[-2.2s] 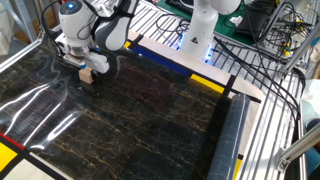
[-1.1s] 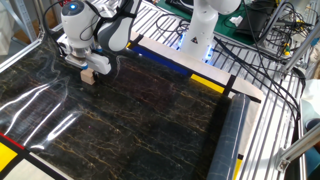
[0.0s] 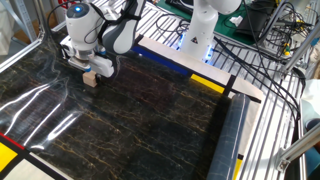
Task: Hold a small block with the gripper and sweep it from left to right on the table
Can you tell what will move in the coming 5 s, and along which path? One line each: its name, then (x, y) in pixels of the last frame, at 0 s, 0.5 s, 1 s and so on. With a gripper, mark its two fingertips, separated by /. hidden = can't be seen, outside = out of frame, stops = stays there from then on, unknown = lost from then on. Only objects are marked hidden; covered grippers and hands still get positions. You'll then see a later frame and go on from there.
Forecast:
small wooden block: (90, 79) (91, 80) (98, 82) (107, 85) (102, 84) (95, 81) (95, 82) (101, 85) (106, 86) (108, 86) (102, 84)
gripper: (88, 78)/(98, 82) (90, 79)/(100, 83) (97, 82)/(106, 86) (105, 84)/(114, 88) (100, 81)/(109, 86) (89, 78)/(99, 82) (91, 81)/(101, 85) (98, 83)/(108, 88) (103, 84)/(113, 88) (109, 85)/(119, 90) (99, 82)/(109, 87)

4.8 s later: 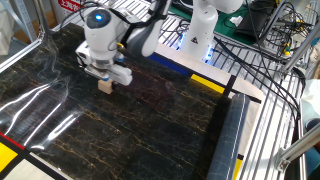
small wooden block: (106, 85) (97, 83) (89, 83) (95, 86) (100, 89) (102, 90) (105, 91) (113, 93) (121, 93) (122, 93) (118, 93)
gripper: (104, 84)/(114, 88) (90, 81)/(100, 85) (85, 81)/(96, 85) (95, 86)/(106, 90) (96, 86)/(107, 91) (99, 88)/(109, 93) (102, 89)/(112, 94) (110, 91)/(119, 96) (119, 91)/(128, 96) (119, 91)/(128, 96) (114, 90)/(124, 95)

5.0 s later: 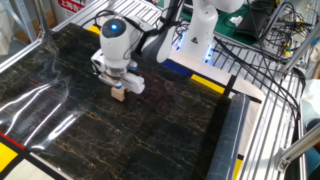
small wooden block: (118, 93) (107, 91) (107, 89) (108, 89) (110, 91) (114, 93) (116, 94) (116, 95) (117, 96) (120, 97) (125, 100)
gripper: (115, 90)/(124, 95) (104, 88)/(114, 93) (105, 87)/(115, 92) (106, 87)/(115, 92) (105, 87)/(116, 92) (110, 92)/(120, 97) (112, 92)/(123, 97) (113, 92)/(123, 97) (113, 93)/(123, 98) (115, 94)/(125, 99) (122, 97)/(132, 102)

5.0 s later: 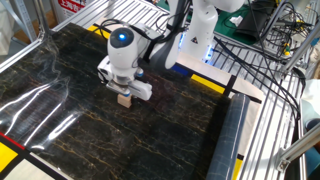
small wooden block: (125, 100) (135, 102) (138, 104) (137, 104) (136, 104) (135, 103) (138, 106) (138, 107) (140, 109) (146, 112) (160, 116)
gripper: (121, 97)/(132, 102) (131, 100)/(142, 105) (136, 101)/(146, 106) (132, 101)/(143, 106) (132, 100)/(142, 106) (132, 101)/(142, 105) (133, 104)/(144, 108) (134, 104)/(145, 109) (136, 107)/(146, 111) (142, 109)/(152, 114) (154, 113)/(164, 118)

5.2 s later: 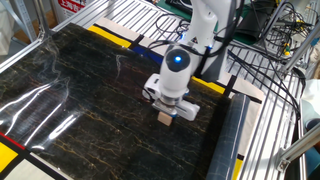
small wooden block: (166, 118) (164, 116) (157, 114) (146, 112) (142, 114) (143, 116) (143, 117) (145, 118) (149, 119) (154, 120) (158, 118)
gripper: (162, 114)/(173, 119) (165, 114)/(176, 119) (152, 109)/(163, 115) (139, 107)/(150, 112) (139, 114)/(150, 119) (139, 114)/(150, 119) (139, 114)/(150, 119) (142, 115)/(152, 120) (146, 116)/(156, 121) (148, 116)/(159, 122) (159, 115)/(170, 120)

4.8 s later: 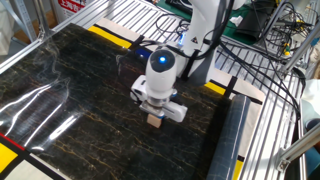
small wooden block: (155, 120) (162, 115) (162, 113) (158, 111) (159, 114) (160, 115) (161, 117) (162, 118) stops
gripper: (149, 116)/(159, 122) (162, 113)/(173, 119) (156, 107)/(167, 113) (154, 107)/(165, 112) (156, 110)/(167, 115) (156, 111)/(167, 116) (158, 114)/(168, 119) stops

